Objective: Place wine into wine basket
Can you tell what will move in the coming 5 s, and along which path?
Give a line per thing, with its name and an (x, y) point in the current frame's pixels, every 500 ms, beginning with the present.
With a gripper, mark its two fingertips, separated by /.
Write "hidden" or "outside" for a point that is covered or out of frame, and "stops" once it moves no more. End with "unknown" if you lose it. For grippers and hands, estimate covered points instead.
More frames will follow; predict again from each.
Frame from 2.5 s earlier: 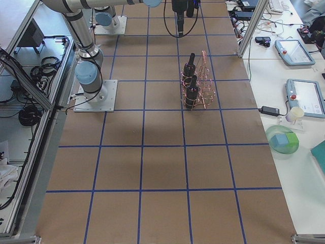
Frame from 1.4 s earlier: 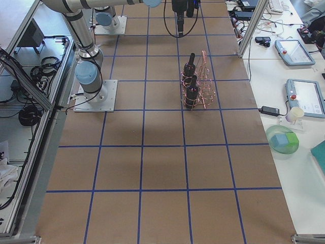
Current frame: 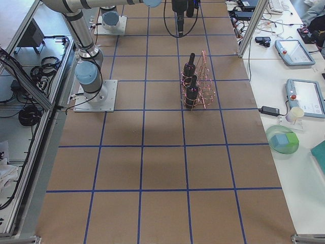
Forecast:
dark wine bottle: (190, 5) (190, 5) (190, 5) (190, 5) (190, 5) (190, 5) (190, 5) (190, 5) (190, 4) (189, 6) (186, 14)
robot's left gripper: outside outside outside outside outside outside outside outside outside outside (186, 0)/(186, 2)

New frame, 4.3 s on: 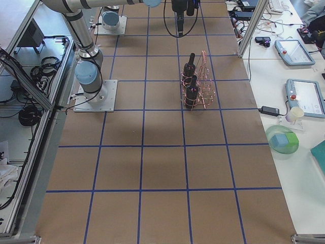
dark wine bottle: (190, 4) (187, 11) (182, 19) (173, 28) (167, 35) (166, 37) (166, 37) (166, 38) (165, 39) stops
robot's left gripper: outside outside (183, 6)/(183, 8) (174, 17)/(174, 19) (168, 23)/(168, 25) (167, 25)/(167, 28) (167, 26)/(167, 29) (167, 26)/(166, 29) (166, 27)/(166, 30) (166, 28)/(166, 30) (167, 24)/(166, 30)

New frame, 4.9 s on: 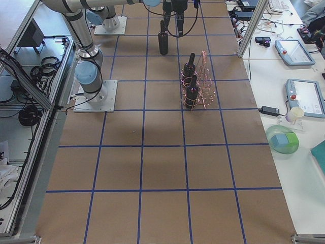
dark wine bottle: (164, 41) (164, 41) (164, 41) (164, 41) (164, 41) (164, 41) (164, 41) (164, 40) (166, 44) (167, 50) (169, 56)
robot's left gripper: (167, 26)/(166, 31) (168, 18)/(166, 26) (173, 1)/(173, 7) outside outside outside outside outside outside outside outside
robot's right gripper: (181, 26)/(181, 36) (181, 26)/(181, 36) (182, 21)/(183, 32) (179, 16)/(179, 25) (174, 16)/(174, 24) (168, 20)/(167, 28) (164, 24)/(164, 29) (164, 25)/(164, 28) (166, 23)/(166, 26) (166, 25)/(165, 28) (169, 35)/(169, 39)

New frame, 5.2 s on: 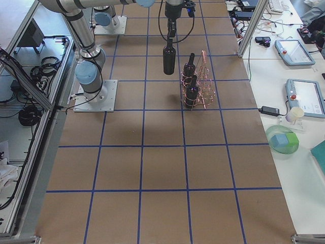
dark wine bottle: (169, 57) (178, 61) (187, 65) (196, 68) (195, 70) (194, 73) (193, 77) (192, 78) stops
robot's right gripper: (170, 39)/(171, 42) (181, 42)/(182, 45) (196, 47)/(197, 51) (199, 52)/(199, 56) (198, 52)/(198, 56) (197, 55)/(198, 59) (196, 61)/(196, 65) (194, 64)/(195, 68) (194, 59)/(194, 67) (183, 46)/(184, 54) (177, 35)/(177, 46)

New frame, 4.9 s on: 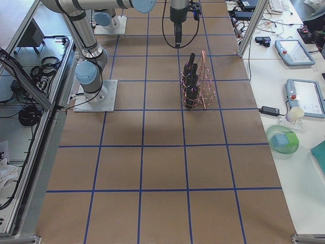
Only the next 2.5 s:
robot's right gripper: (177, 38)/(178, 47) (174, 28)/(175, 38) (173, 24)/(174, 33) (176, 24)/(177, 33) (176, 23)/(177, 33) (173, 23)/(174, 33)

